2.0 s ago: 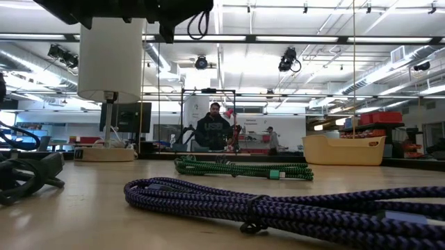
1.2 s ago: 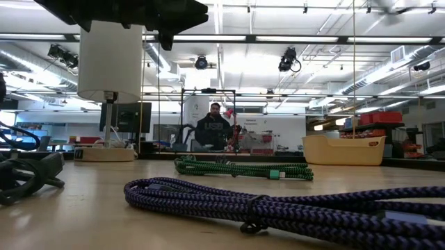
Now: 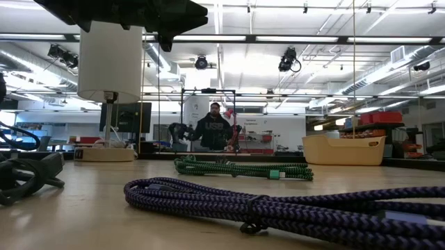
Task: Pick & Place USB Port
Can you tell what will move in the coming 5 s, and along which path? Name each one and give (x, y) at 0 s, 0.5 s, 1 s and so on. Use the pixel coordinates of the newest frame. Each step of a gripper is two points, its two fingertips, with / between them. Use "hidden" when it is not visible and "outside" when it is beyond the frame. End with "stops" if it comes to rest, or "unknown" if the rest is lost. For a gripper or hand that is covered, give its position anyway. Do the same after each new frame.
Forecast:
dark green braided USB cable: (186, 161) (186, 161) (186, 161) (186, 161) (187, 161) (188, 161) (192, 161) (197, 136) hidden hidden hidden
robot's left gripper: (209, 19)/(208, 12) (209, 19)/(208, 12) (208, 20)/(208, 12) (185, 101)/(190, 96) (178, 148)/(184, 144) (187, 160)/(196, 153) (197, 169)/(206, 165) (194, 154)/(195, 154) outside outside outside

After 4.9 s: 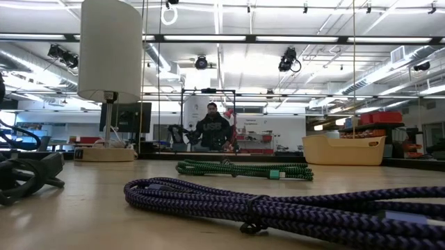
dark green braided USB cable: hidden hidden hidden hidden hidden (272, 41) (317, 70) (336, 97) (346, 118) (338, 129) hidden
robot's right gripper: outside outside outside outside outside (281, 22)/(281, 22) (298, 65)/(298, 65) (325, 86)/(325, 86) (336, 106)/(336, 106) (333, 115)/(334, 111) (330, 115)/(331, 108)

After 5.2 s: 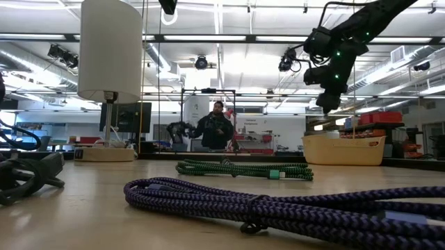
short black USB cable: (222, 160) (222, 160) (222, 160) (222, 160) (222, 160) (222, 160) (222, 160) (222, 160) (223, 152) (223, 123) (221, 14)
robot's left gripper: outside outside outside (206, 7)/(208, 0) (207, 99)/(212, 95) (219, 145)/(224, 140) (219, 162)/(231, 156) (213, 175)/(216, 174) (221, 161)/(221, 161) (233, 121)/(233, 121) (225, 13)/(225, 13)
robot's right gripper: (325, 112)/(327, 105) (313, 120)/(315, 117) (294, 110)/(296, 113) (289, 97)/(290, 104) (286, 94)/(287, 101) (285, 93)/(286, 100) (284, 92)/(285, 99) (284, 92)/(284, 98) (283, 91)/(284, 98) (285, 93)/(285, 100) (279, 86)/(280, 94)

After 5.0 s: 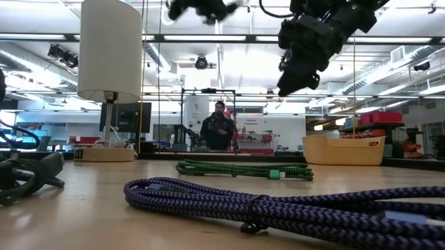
short black USB cable: (221, 14) (210, 24) (215, 27) (220, 15) (220, 16) (223, 19) (239, 26) (374, 19) hidden hidden hidden
robot's left gripper: (225, 13)/(225, 13) (210, 23)/(210, 23) (221, 25)/(221, 25) (223, 19)/(223, 19) (223, 19)/(223, 19) (223, 20)/(223, 19) (223, 20)/(223, 17) (223, 22)/(223, 19) stops
robot's right gripper: (279, 86)/(280, 94) (275, 77)/(275, 86) (247, 9)/(244, 25) outside/(237, 3) outside/(223, 6) (222, 8)/(222, 9) (242, 10)/(242, 10) (386, 6)/(386, 6) outside outside outside

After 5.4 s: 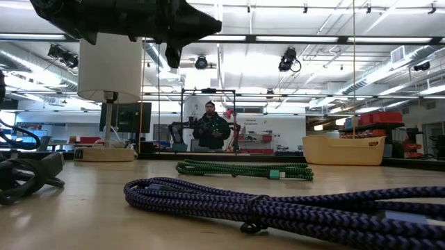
green braided USB cable: (244, 170) (244, 170) (244, 169) (244, 168) (243, 166) (243, 83) (198, 10) (159, 17) (176, 6) (209, 2) (225, 2)
robot's left gripper: (222, 27)/(222, 25) (226, 85)/(225, 84) (230, 135)/(227, 137) (220, 169)/(216, 175) (217, 175)/(217, 176) (238, 85)/(239, 85) (187, 20)/(187, 20) (159, 24)/(158, 23) outside outside outside
robot's right gripper: outside outside outside outside outside outside outside/(444, 46) (333, 25)/(327, 35) outside outside outside

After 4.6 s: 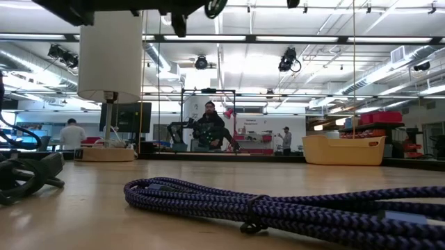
green braided USB cable: (216, 2) (227, 2) (262, 19) (297, 36) (336, 59) (350, 77) (347, 100) hidden hidden hidden hidden
robot's right gripper: outside outside outside (295, 25)/(295, 25) (337, 55)/(337, 55) (351, 71)/(351, 71) (344, 93)/(344, 93) (344, 109)/(344, 109) (347, 108)/(348, 107) (342, 111)/(348, 106) (301, 75)/(302, 82)

